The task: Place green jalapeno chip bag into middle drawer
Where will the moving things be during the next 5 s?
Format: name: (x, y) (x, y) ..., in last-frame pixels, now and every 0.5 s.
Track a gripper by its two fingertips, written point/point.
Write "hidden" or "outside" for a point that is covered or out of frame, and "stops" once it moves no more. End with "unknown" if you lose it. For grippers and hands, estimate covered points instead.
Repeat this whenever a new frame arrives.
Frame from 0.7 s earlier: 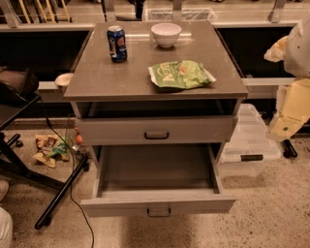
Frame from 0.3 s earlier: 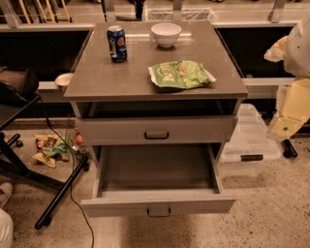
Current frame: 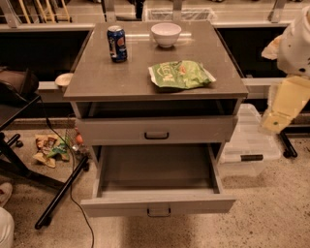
green jalapeno chip bag: (181, 75) (181, 75) (181, 75) (181, 75) (181, 75) (181, 75) (180, 73) (182, 72) (188, 71) (193, 79) (193, 90)
robot gripper with yellow fingers: (265, 132)/(268, 111) (239, 109)/(242, 93) (224, 101)/(228, 86) (215, 100)/(219, 85) (203, 94)/(207, 81) (191, 89)/(195, 75) (188, 85)/(191, 73) (191, 80)/(194, 71) (202, 72)/(203, 66) (209, 79)/(209, 73) (210, 89)/(210, 83)

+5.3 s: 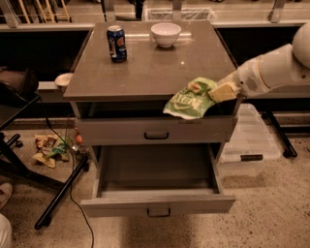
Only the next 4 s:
green jalapeno chip bag: (193, 98) (197, 124) (198, 135) (192, 143) (177, 158) (165, 168) (158, 172) (154, 178) (155, 188)
robot gripper with yellow fingers: (210, 96)/(211, 90) (216, 122)/(217, 115) (218, 133)/(218, 126) (212, 142)/(212, 136) (195, 159)/(196, 153) (181, 169)/(182, 164) (172, 173)/(173, 168) (164, 177)/(166, 171) (158, 180)/(161, 171)

